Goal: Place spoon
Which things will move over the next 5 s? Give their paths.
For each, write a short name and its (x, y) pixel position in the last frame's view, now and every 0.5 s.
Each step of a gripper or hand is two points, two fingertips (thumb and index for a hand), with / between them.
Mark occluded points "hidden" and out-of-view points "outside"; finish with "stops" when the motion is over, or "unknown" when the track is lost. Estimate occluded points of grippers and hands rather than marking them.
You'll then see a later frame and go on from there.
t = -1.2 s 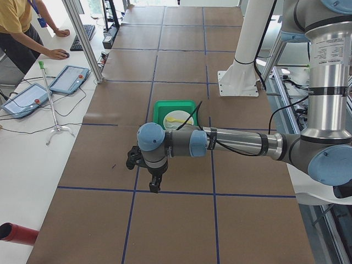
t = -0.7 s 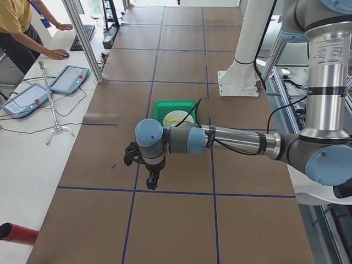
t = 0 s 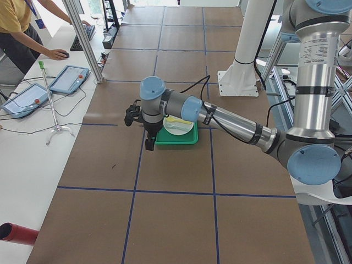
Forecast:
yellow plastic spoon: (179, 120) (179, 120) (179, 120) (179, 120) (179, 120) (179, 120) (179, 120) (177, 113) (174, 106) hidden hidden
black robot gripper: (149, 150)/(150, 148) (161, 137)/(162, 134) (173, 124)/(173, 122) (177, 123)/(177, 120) (178, 122)/(178, 120) (178, 122)/(178, 120) (178, 122)/(178, 120) (176, 115)/(176, 113) (174, 108)/(174, 106) (164, 119)/(164, 117) (153, 130)/(154, 128)
human hand on the right: (83, 26)/(90, 26) (83, 28)/(90, 28) (82, 30)/(89, 29) (74, 32)/(80, 32) (72, 34)/(77, 34) (73, 37)/(78, 36) (73, 41)/(79, 38) (73, 38)/(79, 35) (74, 35)/(78, 31) (69, 35)/(74, 33) (64, 36)/(69, 34)

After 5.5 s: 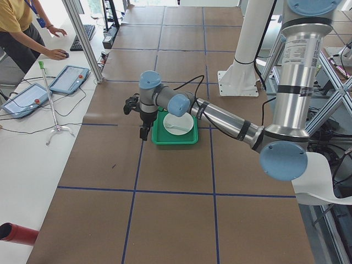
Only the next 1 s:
black robot gripper: (143, 140)/(144, 138) (152, 171)/(153, 168) (160, 200)/(161, 196)
human hand on the left: (64, 52)/(69, 54) (55, 45)/(59, 48) (47, 38)/(49, 41)

